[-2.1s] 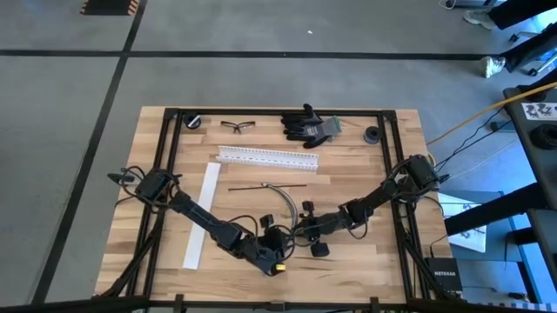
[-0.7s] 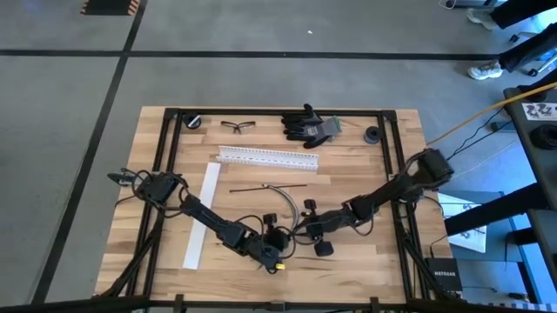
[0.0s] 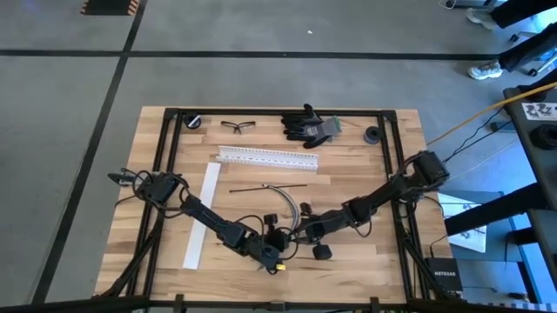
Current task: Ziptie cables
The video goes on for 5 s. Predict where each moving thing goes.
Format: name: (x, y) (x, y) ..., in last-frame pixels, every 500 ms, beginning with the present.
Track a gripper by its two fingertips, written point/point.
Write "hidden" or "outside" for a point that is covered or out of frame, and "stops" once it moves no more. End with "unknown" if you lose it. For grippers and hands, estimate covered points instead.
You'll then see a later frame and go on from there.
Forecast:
black zip tie: hidden hidden hidden hidden hidden hidden (283, 241) (283, 241) (285, 248) (287, 258) (287, 264)
robot's left gripper: (291, 239)/(291, 239) (291, 239)/(291, 240) (290, 241)/(290, 241) (285, 243)/(287, 250) (284, 241)/(287, 248) (271, 236)/(271, 241) (279, 239)/(281, 244) (282, 233)/(283, 239) stops
robot's right gripper: (291, 240)/(290, 236) (288, 242)/(287, 239) (288, 242)/(288, 242) (288, 238)/(288, 238) (285, 232)/(285, 232) (285, 234)/(285, 234) (283, 235)/(283, 235) (284, 235)/(284, 235) (291, 229)/(291, 227) (288, 242)/(285, 235) (284, 241)/(282, 237)

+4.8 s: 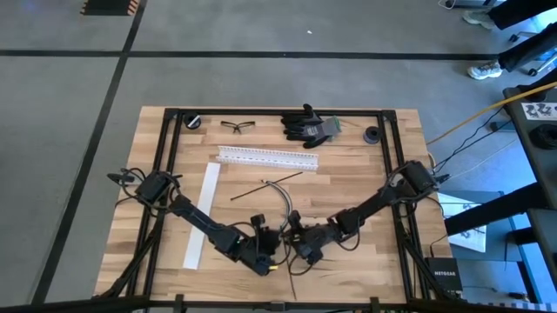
black zip tie: (288, 264) (285, 263) (281, 248) stops

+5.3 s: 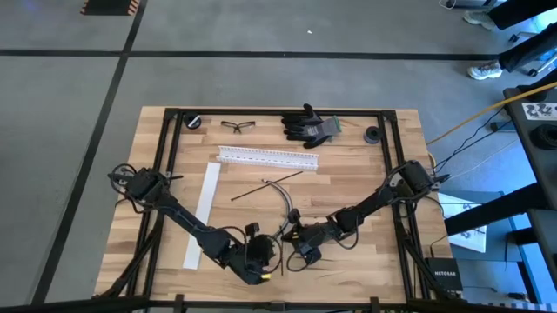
black zip tie: (282, 251) (281, 250) (278, 249) (280, 245) (279, 242) (278, 239) (278, 237) stops
robot's left gripper: (275, 248)/(277, 254) (269, 249)/(271, 255) (260, 235)/(261, 240) (274, 235)/(275, 241) (280, 240)/(281, 246) (280, 236)/(281, 242) (283, 234)/(284, 240) (282, 234)/(283, 240) (282, 233)/(283, 239) (279, 232)/(280, 238) (279, 231)/(280, 236)

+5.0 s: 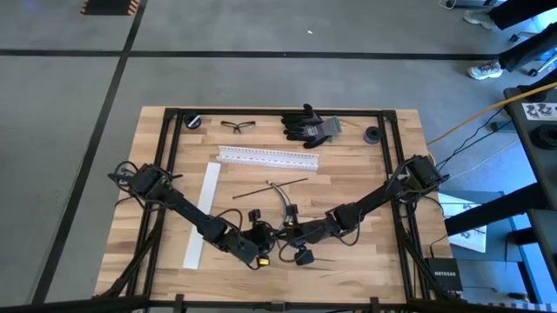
black zip tie: (277, 233) (277, 233) (276, 232) (273, 229) (277, 220) (284, 218) (286, 218) (287, 224) (288, 230) (286, 228) (284, 227)
robot's right gripper: (274, 237)/(274, 237) (275, 236)/(275, 236) (275, 236)/(275, 236) (273, 227)/(273, 227) (281, 211)/(281, 209) (304, 223)/(301, 208) (304, 226)/(300, 211) (296, 235)/(292, 221) (289, 238)/(285, 223) (276, 240)/(274, 232) (274, 230)/(274, 230)

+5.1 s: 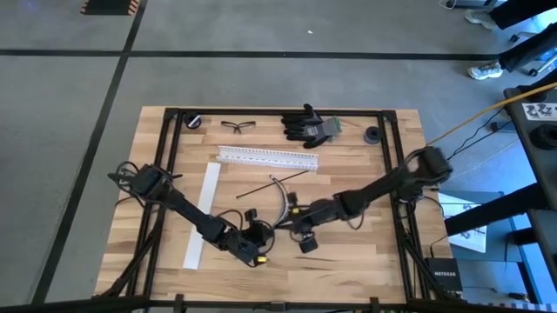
robot's right gripper: (275, 227)/(275, 227) (293, 212)/(293, 212) (290, 235)/(287, 226) (311, 227)/(309, 218) (298, 226)/(295, 217) (275, 238)/(272, 230) (273, 233)/(273, 233) (270, 228)/(270, 228) (270, 219)/(270, 219) (284, 211)/(284, 210) (279, 238)/(277, 228)

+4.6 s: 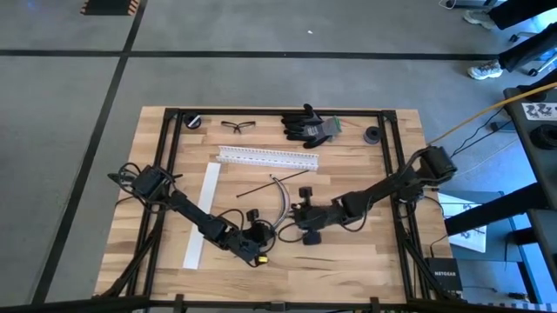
black zip tie: (289, 226) (287, 232) (285, 234) (284, 232) (285, 214) (290, 218) (288, 223) (286, 229) (285, 235) (288, 247) (282, 235)
robot's right gripper: (288, 217)/(288, 214) (276, 239)/(274, 230) (272, 232)/(272, 231) (274, 217)/(274, 217) (292, 200)/(292, 198) (306, 228)/(304, 214) (289, 241)/(286, 227) (274, 237)/(272, 229) (272, 223)/(272, 223) (280, 196)/(280, 196) (297, 218)/(297, 210)

